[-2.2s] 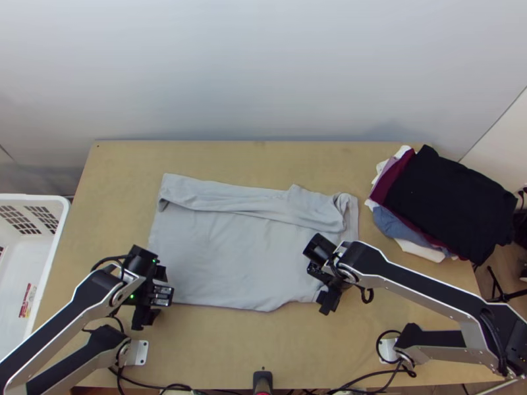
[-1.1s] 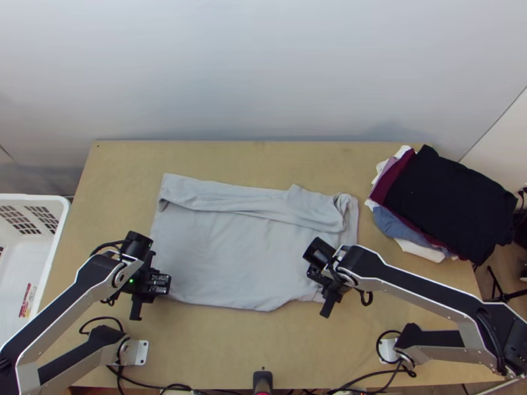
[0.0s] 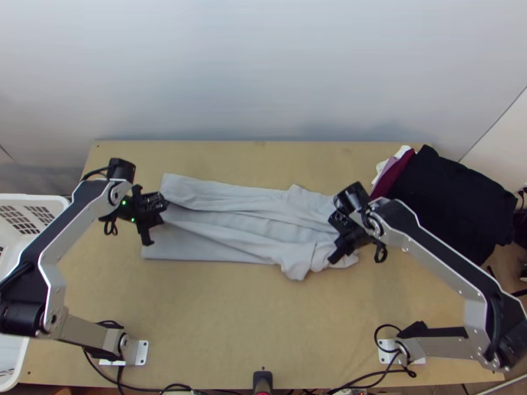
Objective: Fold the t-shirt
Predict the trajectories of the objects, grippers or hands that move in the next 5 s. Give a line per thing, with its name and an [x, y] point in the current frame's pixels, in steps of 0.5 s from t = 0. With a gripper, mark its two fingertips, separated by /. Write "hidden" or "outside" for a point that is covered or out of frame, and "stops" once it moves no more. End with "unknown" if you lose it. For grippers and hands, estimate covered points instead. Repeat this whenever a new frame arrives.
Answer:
robot's left gripper: [162, 224]/[162, 224] [168, 201]/[168, 201] [173, 193]/[175, 198] [153, 173]/[164, 195] [131, 174]/[149, 186] [140, 191]/[155, 190] [145, 197]/[157, 191] [150, 201]/[160, 196] [152, 205]/[165, 203] [163, 211]/[176, 210] [173, 211]/[184, 210]
robot's right gripper: [338, 246]/[338, 246] [337, 226]/[337, 226] [334, 219]/[334, 219] [330, 215]/[345, 203] [336, 198]/[342, 194] [307, 200]/[307, 200] [289, 208]/[289, 208] [287, 217]/[287, 217] [286, 220]/[286, 220] stops

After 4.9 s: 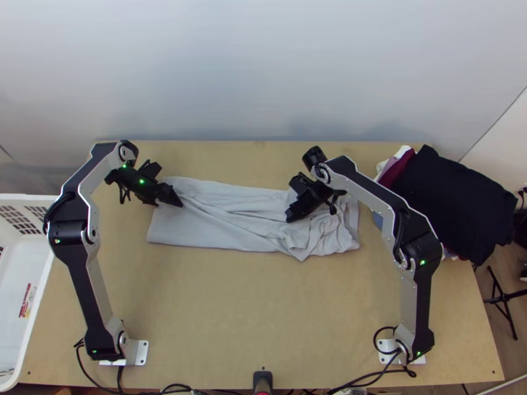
light grey t-shirt: [252, 218] [253, 217] [251, 216] [247, 215] [255, 216] [277, 219] [286, 221] stops
robot's left gripper: [173, 212]/[184, 211] [181, 207]/[182, 207] [172, 200]/[173, 200] [157, 199]/[157, 198] [207, 187]/[208, 187] [281, 209]/[282, 209] [307, 212]/[311, 213] [292, 197]/[309, 203] [252, 202]/[257, 206] [254, 221]/[254, 221] [251, 230]/[251, 230]
robot's right gripper: [285, 223]/[285, 223] [288, 225]/[288, 225] [288, 222]/[288, 222] [287, 218]/[287, 218] [312, 212]/[312, 212] [344, 227]/[344, 227] [352, 230]/[352, 230] [352, 228]/[352, 228] [338, 219]/[338, 219] [297, 207]/[297, 207] [275, 218]/[275, 218]

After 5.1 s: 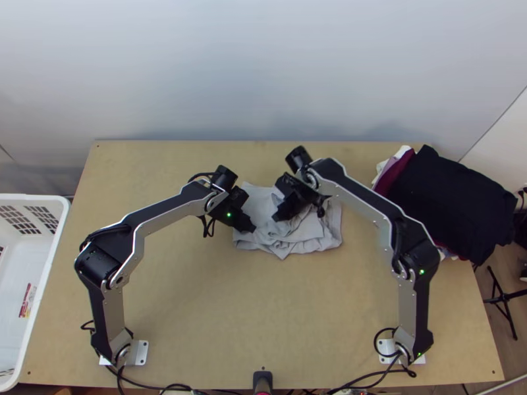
robot's left gripper: [251, 230]/[251, 230] [250, 232]/[250, 232] [250, 233]/[250, 233] [252, 236]/[252, 236] [250, 238]/[250, 238] [249, 239]/[249, 239] [249, 242]/[249, 242] [246, 242]/[246, 242] [242, 242]/[242, 242] [240, 244]/[240, 244] [240, 246]/[240, 246]
robot's right gripper: [276, 220]/[276, 220] [306, 228]/[306, 228] [352, 226]/[352, 226] [327, 219]/[327, 219] [301, 225]/[301, 225] [318, 200]/[318, 200] [329, 206]/[351, 200] [324, 222]/[347, 222] [319, 223]/[340, 223] [310, 225]/[330, 225] [293, 227]/[309, 225]

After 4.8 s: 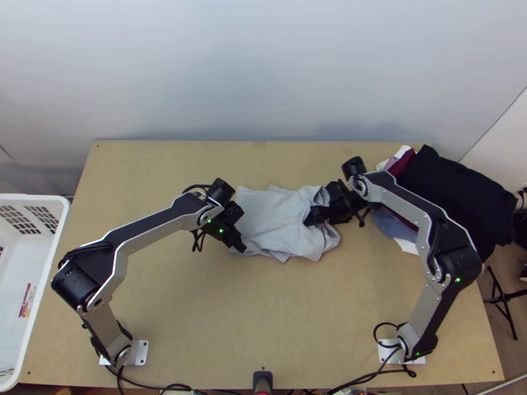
light grey t-shirt: [282, 221] [277, 221] [287, 207] [312, 185] [355, 154] [396, 139] [439, 157] [449, 175] [458, 188] stops
robot's left gripper: [240, 245]/[240, 245] [240, 247]/[240, 247] [231, 240]/[231, 240] [206, 226]/[206, 226] [201, 235]/[201, 235] [199, 242]/[199, 242] [201, 244]/[201, 244] [202, 246]/[202, 246] [204, 251]/[204, 251] stops
robot's right gripper: [300, 227]/[320, 226] [292, 224]/[296, 224] [293, 212]/[297, 212] [311, 175]/[315, 176] [354, 141]/[358, 142] [400, 127]/[403, 129] [447, 144]/[450, 146] [468, 183]/[471, 186] [477, 207]/[480, 212] [488, 193]/[501, 206] outside

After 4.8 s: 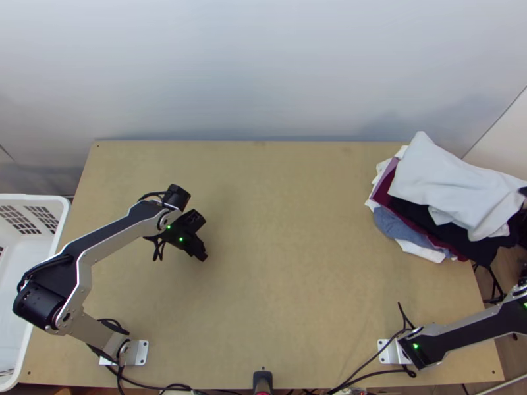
robot's left gripper: [204, 252]/[204, 253] [203, 255]/[203, 255] [203, 250]/[205, 251] [187, 221]/[205, 236] [149, 208]/[176, 221] [109, 223]/[142, 232] [97, 227]/[132, 234] [98, 234]/[132, 236] [100, 237]/[133, 238] stops
robot's right gripper: [512, 188]/outside outside [494, 156]/[516, 166] [439, 151]/[471, 153] [412, 171]/[450, 177] [419, 200]/[462, 202] [419, 217]/[463, 220] [411, 227]/[451, 231] [402, 233]/[439, 237] stops

